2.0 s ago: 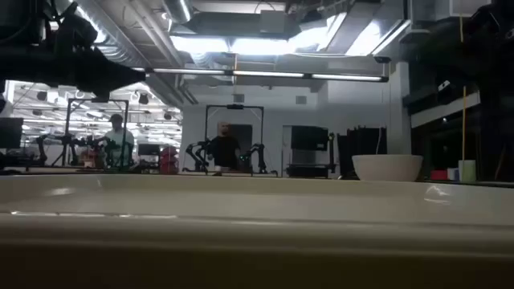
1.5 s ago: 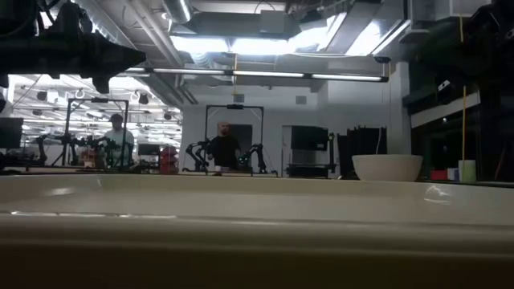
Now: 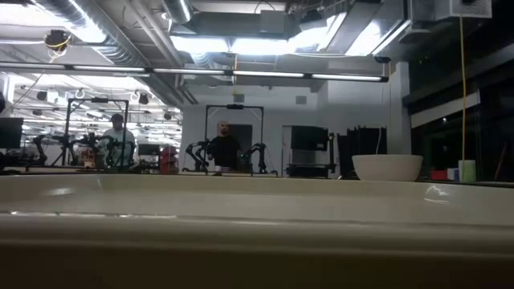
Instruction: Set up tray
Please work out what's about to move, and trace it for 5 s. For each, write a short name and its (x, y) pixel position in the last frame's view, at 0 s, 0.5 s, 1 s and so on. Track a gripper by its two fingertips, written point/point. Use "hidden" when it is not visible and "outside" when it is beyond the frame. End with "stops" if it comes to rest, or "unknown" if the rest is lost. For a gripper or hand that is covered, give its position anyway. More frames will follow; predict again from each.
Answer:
robot's right gripper: outside outside outside outside outside outside outside outside (341, 8)/(346, 18) (343, 3)/(347, 15) outside/(348, 8)

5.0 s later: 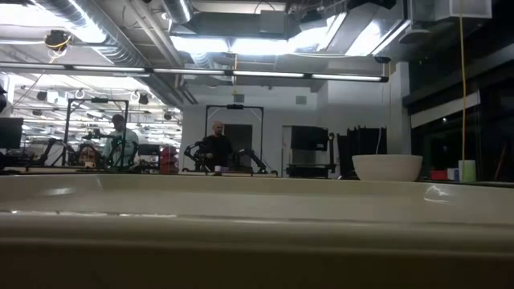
robot's left gripper: outside (161, 4)/outside outside outside outside outside outside outside outside outside outside
robot's right gripper: outside/(348, 8) outside/(348, 6) outside/(348, 6) outside/(347, 5) outside/(347, 5) outside/(347, 4) outside/(347, 4) outside/(344, 1) outside/(342, 0) stops

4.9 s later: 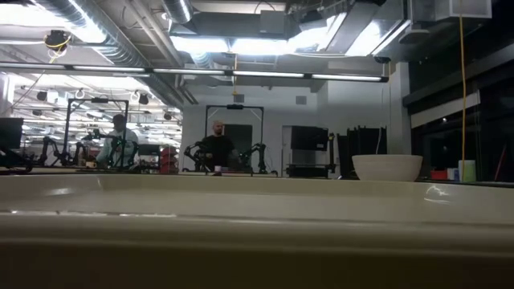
light blue mug: hidden hidden (27, 93) (69, 96) (112, 109) (125, 131) (135, 150) (131, 152) (128, 153) (135, 154) (137, 154)
robot's left gripper: outside outside outside (14, 86)/(12, 84) (73, 97)/(71, 95) (95, 125)/(93, 124) (95, 136)/(92, 135) (98, 137)/(91, 134) (95, 138)/(87, 135) (121, 120)/(111, 114) (142, 68)/(135, 55)

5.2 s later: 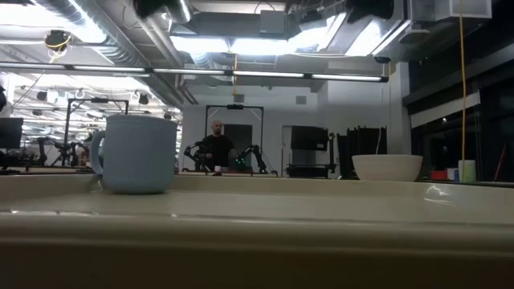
robot's left gripper: (180, 5)/outside outside outside stops
robot's right gripper: (346, 10)/(349, 24) (359, 71)/(364, 76) (392, 50)/(394, 62) outside/(496, 39) outside outside outside outside outside outside outside

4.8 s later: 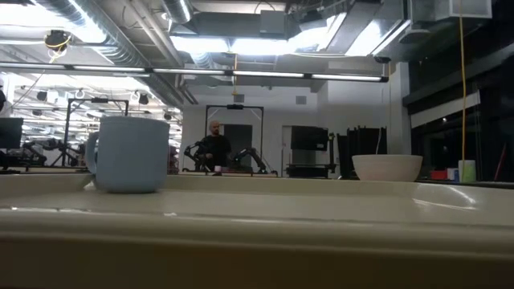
dark plate: hidden (486, 8) (442, 14) (387, 22) (339, 25) (291, 27) (253, 35) (229, 51) (183, 65) (131, 93) (107, 126)
robot's left gripper: outside outside outside outside outside outside (154, 13)/(126, 11) (160, 12)/(134, 10) (165, 8)/(141, 6) outside outside
robot's right gripper: outside outside (484, 61)/(485, 62) (451, 63)/(453, 64) (382, 82)/(384, 84) (339, 75)/(340, 76) (314, 87)/(316, 89) (293, 111)/(294, 112) (288, 123)/(290, 124) (248, 134)/(250, 135) (212, 160)/(214, 161)

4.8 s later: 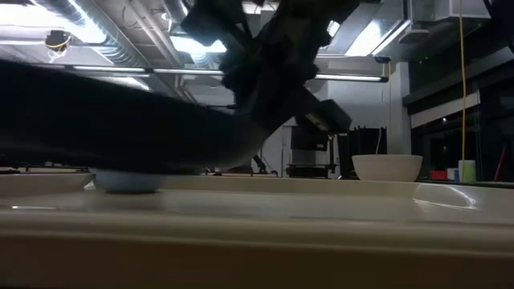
dark plate: (108, 122) (104, 131) (99, 140) (96, 145) hidden hidden (34, 36) (55, 113) (73, 169) (82, 181) (89, 185)
robot's right gripper: (234, 158)/(236, 159) (222, 173)/(225, 174) (225, 168)/(227, 169) (171, 148)/(173, 149) (177, 155)/(180, 157) (71, 14)/(72, 16) (52, 34)/(54, 37) (161, 128)/(163, 130) (171, 184)/(174, 185) (185, 188)/(187, 189) (190, 188)/(196, 191)

